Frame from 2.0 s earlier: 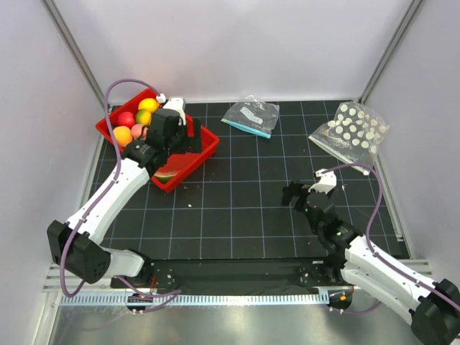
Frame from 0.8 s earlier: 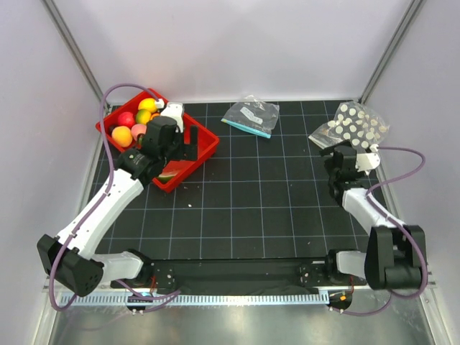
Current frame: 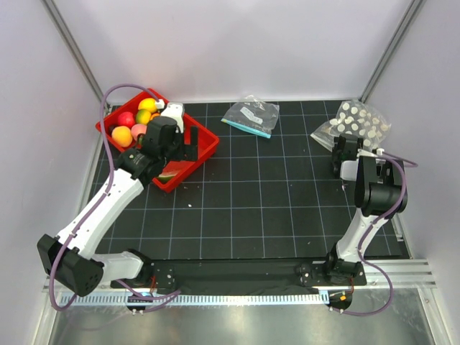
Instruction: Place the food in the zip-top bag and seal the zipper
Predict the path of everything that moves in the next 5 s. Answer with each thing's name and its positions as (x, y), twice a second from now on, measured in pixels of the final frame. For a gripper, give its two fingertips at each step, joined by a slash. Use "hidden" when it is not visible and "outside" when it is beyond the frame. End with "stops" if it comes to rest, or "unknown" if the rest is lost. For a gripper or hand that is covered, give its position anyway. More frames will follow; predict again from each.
polka-dot zip-top bag: (353, 132) (349, 128) (332, 132) (296, 150) (268, 163) (264, 168) (256, 173) (254, 173) (250, 174) stops
robot's left gripper: (168, 146)/(195, 148) (168, 146)/(196, 149) (175, 147)/(201, 151) (197, 151)/(221, 158) (221, 162)/(241, 175) (231, 169)/(248, 183) (238, 177)/(250, 189) (243, 183)/(245, 185) stops
robot's right gripper: (340, 139)/(339, 155) (344, 145)/(344, 145) (329, 148)/(329, 148) (293, 147)/(293, 147) (267, 166)/(267, 166) (263, 172)/(263, 172) (254, 177)/(254, 177) (254, 176)/(254, 176) (260, 174)/(269, 179) (262, 179)/(275, 186) (262, 180)/(274, 186)

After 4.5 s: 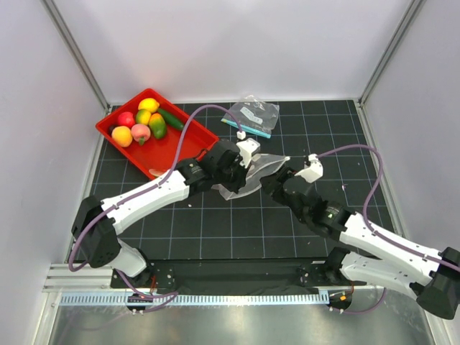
polka-dot zip-top bag: (248, 175) (250, 175) (252, 176) (257, 179) (267, 180) (283, 180) (280, 182) (274, 178) (264, 175) (264, 176) (266, 179)
robot's left gripper: (244, 183)/(244, 183) (245, 183)/(245, 183) (244, 181)/(244, 181) (236, 173)/(251, 182) (250, 167)/(264, 174) (273, 178)/(274, 178) (266, 183)/(266, 183) (254, 179)/(254, 179) (243, 178)/(243, 178) (239, 182)/(241, 182) (230, 179)/(245, 180)
robot's right gripper: (262, 179)/(275, 186) (263, 180)/(274, 186) (274, 177)/(274, 177) (276, 161)/(277, 161) (280, 162)/(280, 163) (293, 160)/(293, 160) (277, 176)/(287, 174) (268, 172)/(274, 170) (264, 167)/(265, 167) (271, 165)/(272, 165) (267, 167)/(269, 167)

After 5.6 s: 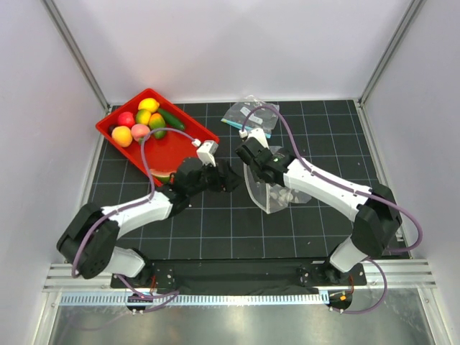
orange-green mango: (157, 126) (157, 126) (157, 126) (157, 126) (157, 126) (157, 125) (165, 122) (190, 122) (214, 145) (235, 173) (247, 182)
robot's left gripper: (227, 176)/(242, 178) (195, 159)/(215, 155) (158, 135)/(178, 121) (152, 137)/(168, 122) (152, 140)/(166, 125) (155, 134)/(163, 125) (159, 132)/(167, 122) (187, 142)/(197, 135) (212, 164)/(222, 162) (225, 186)/(235, 187) (232, 194)/(245, 196)

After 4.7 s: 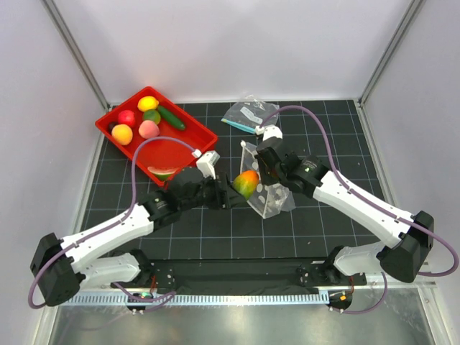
polka-dot zip-top bag: (267, 181) (267, 183) (266, 187) (266, 188) (263, 185) (270, 181) (275, 177) (278, 176) (283, 176) (285, 176) (281, 178)
orange-green mango: (245, 185) (250, 183) (262, 192) (271, 197) (269, 195) (273, 188) (276, 184) (279, 182) (286, 181) (288, 180) (283, 184)
green cucumber: (170, 118) (170, 118) (170, 118) (170, 118) (170, 118) (170, 118) (170, 118) (170, 118) (170, 118) (170, 116) (180, 114)
robot's left gripper: (232, 197)/(244, 198) (232, 192)/(246, 194) (233, 189)/(249, 192) (229, 187)/(252, 191) (189, 160)/(211, 155) (173, 147)/(192, 137) (165, 130)/(180, 114) (172, 128)/(181, 112) (172, 133)/(179, 117) (174, 126)/(178, 115) (179, 129)/(183, 120)
robot's right gripper: (263, 174)/(263, 174) (262, 176)/(262, 176) (262, 178)/(263, 178) (264, 179)/(264, 178) (272, 174)/(273, 173) (282, 171)/(282, 171) (284, 170)/(284, 170) (290, 165)/(291, 165) (296, 164)/(297, 164) (298, 164)/(299, 164) (294, 166)/(295, 166)

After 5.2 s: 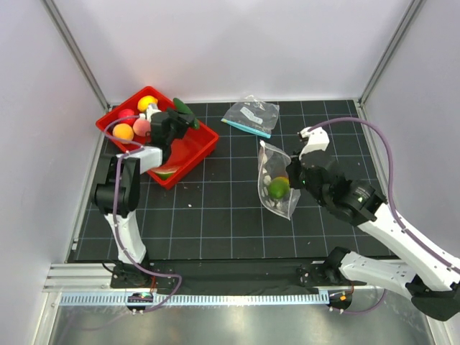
polka-dot zip-top bag: (277, 180) (276, 185) (277, 183) (272, 184) (273, 178) (272, 178) (273, 176) (272, 175) (269, 173) (265, 171) (264, 172)
orange-green mango: (279, 187) (278, 195) (279, 195) (271, 193) (274, 188) (277, 189) (277, 187) (277, 187) (274, 184) (269, 182) (269, 183)
green cucumber: (186, 114) (219, 118) (247, 128) (258, 140) (267, 152) (267, 176) (267, 179) (268, 178) (263, 175) (259, 174) (259, 175)
robot's left gripper: (188, 124)/(193, 116) (221, 128)/(227, 123) (246, 144)/(256, 147) (255, 154)/(265, 159) (260, 159)/(275, 167) (257, 157)/(277, 168) (219, 135)/(241, 135) (152, 110)/(174, 96) (135, 130)/(149, 111) (136, 136)/(148, 118) (138, 136)/(149, 120)
robot's right gripper: (288, 168)/(289, 168) (285, 173)/(285, 173) (285, 172)/(286, 172) (280, 168)/(281, 168) (280, 163)/(280, 163) (280, 163)/(281, 163) (284, 161)/(285, 161) (284, 162)/(285, 162) (279, 156)/(279, 156) (275, 155)/(276, 155) (274, 156)/(275, 156)

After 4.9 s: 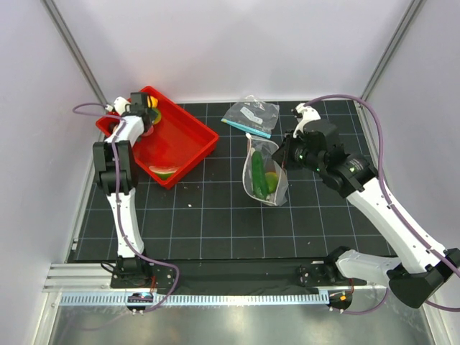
polka-dot zip-top bag: (264, 172) (264, 173) (262, 178) (263, 178) (262, 176) (260, 168) (261, 161) (265, 157) (270, 157) (268, 163) (267, 170)
orange-green mango: (269, 183) (268, 184) (267, 188) (267, 189) (266, 187) (264, 178) (263, 171) (272, 167) (280, 166) (277, 174) (277, 178)
green cucumber: (259, 175) (258, 177) (257, 181) (258, 182) (256, 180) (254, 170) (255, 162) (260, 158) (264, 152) (263, 160) (262, 167)
pink peach: (143, 127) (148, 127) (177, 124) (218, 115) (241, 118) (256, 128) (258, 129) (260, 137) (269, 175) (267, 182) (267, 188)
robot's left gripper: (138, 136)/(149, 120) (141, 139)/(150, 125) (174, 128)/(187, 116) (211, 115)/(229, 111) (233, 117)/(252, 123) (251, 124)/(266, 139) (253, 124)/(267, 140) (252, 123)/(269, 141) (243, 120)/(264, 132) (166, 110)/(191, 103) (147, 116)/(166, 103)
robot's right gripper: (274, 156)/(275, 156) (273, 157)/(273, 157) (271, 161)/(272, 161) (272, 162)/(272, 162) (270, 161)/(271, 161) (270, 150)/(271, 150) (272, 140)/(273, 140) (276, 136)/(277, 136) (279, 136)/(280, 136) (282, 143)/(282, 143) (272, 155)/(273, 155)

